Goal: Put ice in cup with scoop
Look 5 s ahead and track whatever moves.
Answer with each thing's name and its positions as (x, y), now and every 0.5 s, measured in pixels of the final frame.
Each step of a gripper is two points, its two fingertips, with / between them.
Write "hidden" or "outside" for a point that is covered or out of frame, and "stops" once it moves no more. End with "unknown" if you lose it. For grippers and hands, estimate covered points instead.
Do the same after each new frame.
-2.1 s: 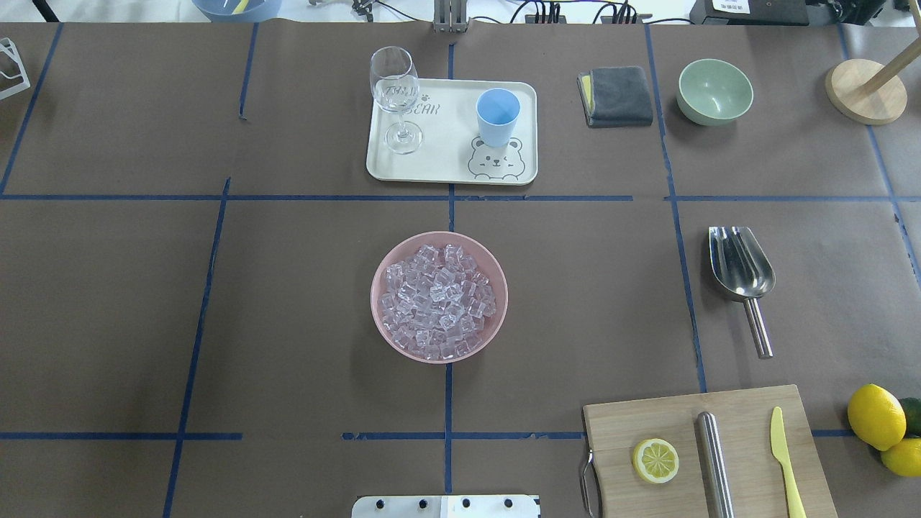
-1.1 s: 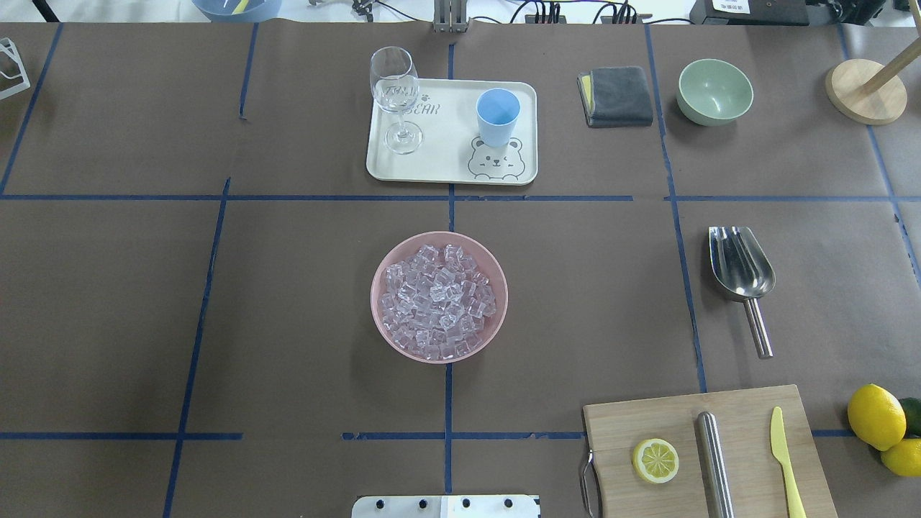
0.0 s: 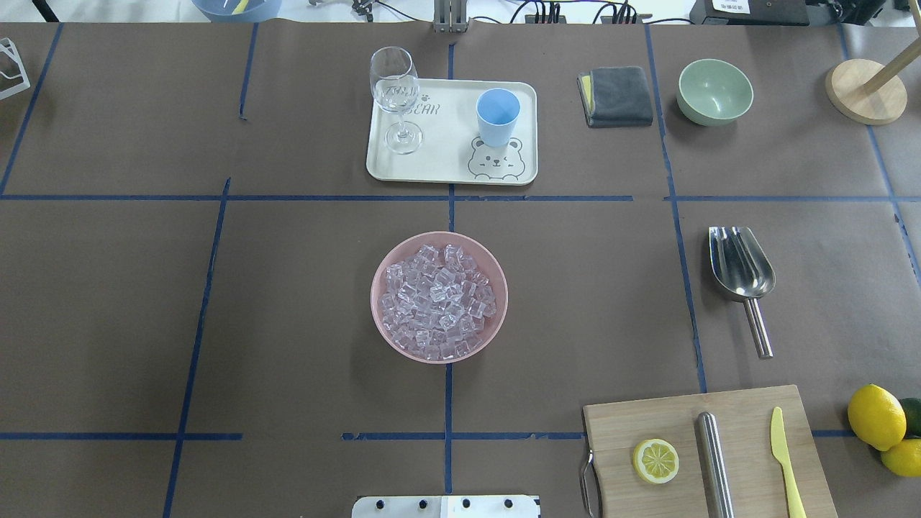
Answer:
robot's left gripper: outside (11, 191)/(29, 232) (138, 211)/(133, 264) (241, 238)/(227, 293) (323, 265)/(313, 319) (348, 285)/(337, 338) (348, 279)/(340, 332) stops
robot's right gripper: outside (918, 218)/outside (909, 222)/outside (886, 223)/outside (837, 232)/(885, 229) (804, 273)/(859, 268) (770, 299)/(827, 296) (752, 321)/(808, 319) (741, 335)/(796, 333) (734, 342)/(788, 340) (731, 343)/(785, 340)

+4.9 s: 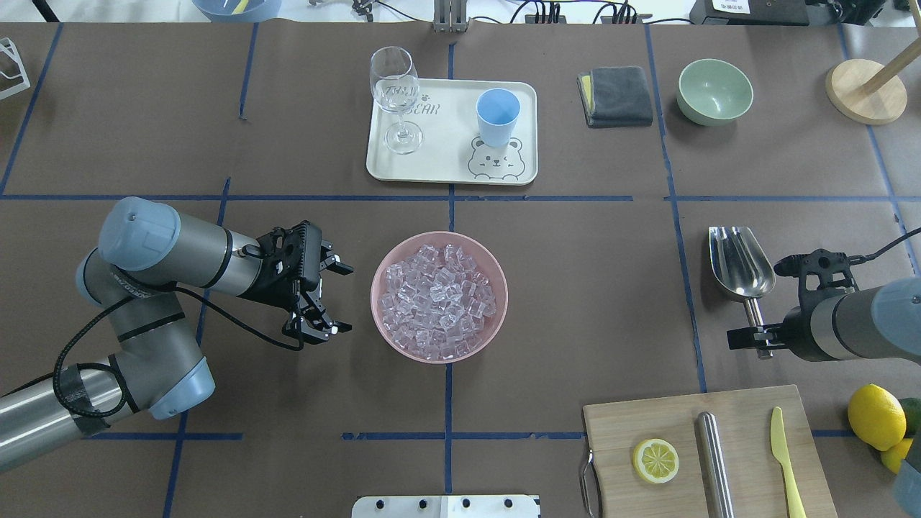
metal ice scoop: (744, 278) (744, 278) (741, 276) (732, 272) (706, 264) (658, 260) (584, 261) (537, 274) (524, 303) (516, 309) (511, 308)
robot's right gripper: (731, 342)/(786, 339) (724, 346)/(774, 342) (730, 344)/(761, 342) (735, 341)/(748, 340) (729, 324)/(741, 323) (673, 334)/(684, 330) (606, 330)/(617, 323) (575, 341)/(587, 331) (594, 354)/(603, 340) (599, 355)/(607, 339) (579, 340)/(588, 326)

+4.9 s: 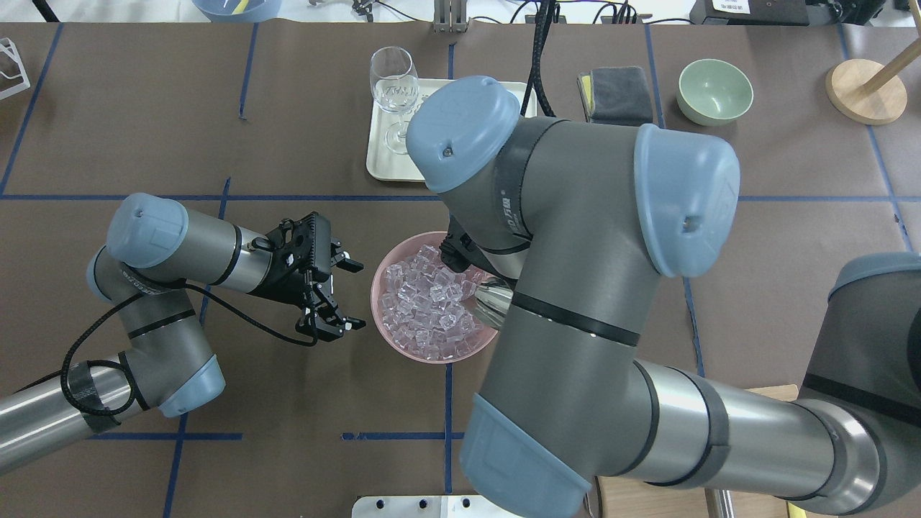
metal ice scoop: (511, 308) hidden hidden hidden hidden hidden hidden hidden hidden hidden (478, 307)
robot's right gripper: (582, 343)/(591, 329) (558, 325)/(566, 310) (569, 310)/(575, 294) (569, 312)/(575, 296) (555, 316)/(562, 301) (540, 317)/(547, 302) (532, 322)/(539, 308) (538, 324)/(544, 310) (554, 329)/(559, 316) stops

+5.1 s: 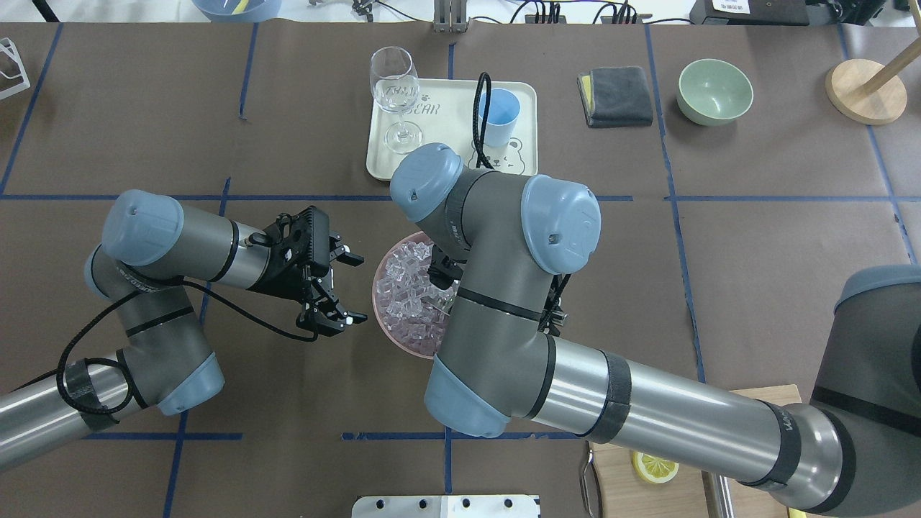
metal ice scoop: (478, 307) (479, 307) (481, 306) (479, 304) (479, 303) (478, 300) (477, 296) (476, 294) (481, 295) (495, 267) (529, 200)
robot's right gripper: (554, 334)/(559, 321) (560, 338)/(565, 326) (557, 343)/(561, 331) (552, 344)/(556, 332) (551, 344)/(556, 333) (552, 349)/(557, 337) (550, 348)/(555, 337) (547, 350)/(552, 339) (551, 351)/(556, 340) (564, 327)/(570, 316) (589, 273)/(597, 263)

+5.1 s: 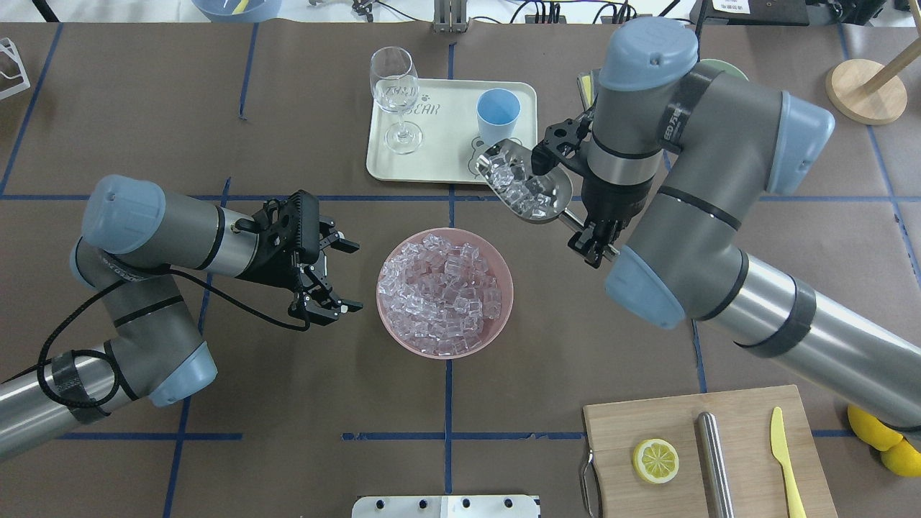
metal ice scoop: (534, 191) (537, 141) (534, 111) hidden hidden hidden hidden hidden hidden hidden hidden
robot's right gripper: (590, 265)/(598, 256) (588, 201)/(597, 194) (588, 170)/(597, 162) (600, 158)/(608, 150) (611, 155)/(619, 146) (620, 147)/(627, 136) (635, 140)/(643, 129) (643, 129)/(650, 118) (645, 124)/(652, 112) (650, 119)/(657, 108) (668, 137)/(676, 126)

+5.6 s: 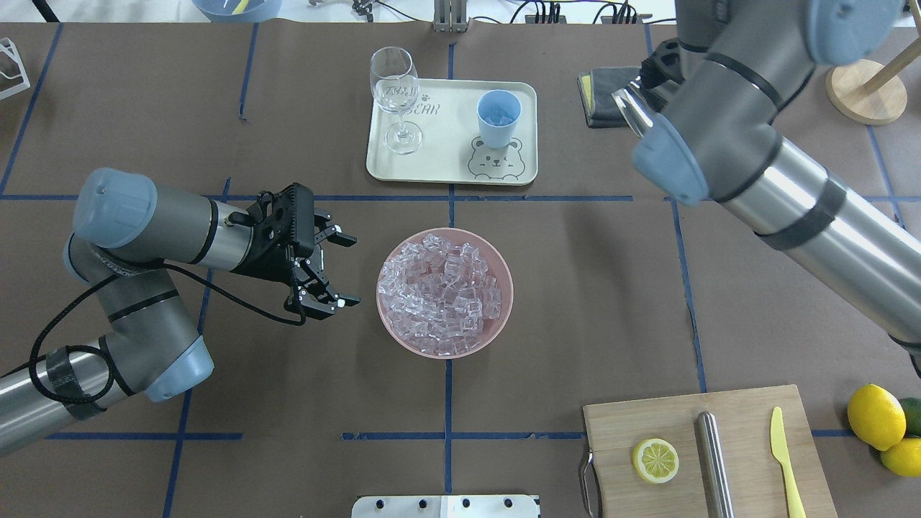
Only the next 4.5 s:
metal ice scoop: (655, 121) (731, 177) (736, 234) (736, 268) (738, 283) (737, 289) stops
robot's left gripper: (351, 248)/(353, 301) (345, 238)/(347, 291) (317, 209)/(323, 259) (269, 174)/(282, 221) (251, 160)/(266, 206) (249, 157)/(264, 203) (246, 156)/(262, 202) (238, 152)/(255, 198) (166, 139)/(192, 179) (29, 145)/(70, 177)
robot's right gripper: (715, 201)/(728, 194) (750, 264)/(764, 261) (731, 325)/(744, 324) (730, 358)/(743, 358) (734, 364)/(747, 365) (733, 368)/(746, 369) (730, 368)/(747, 369) (715, 362)/(764, 363) (732, 311)/(788, 317) (815, 239)/(872, 247)

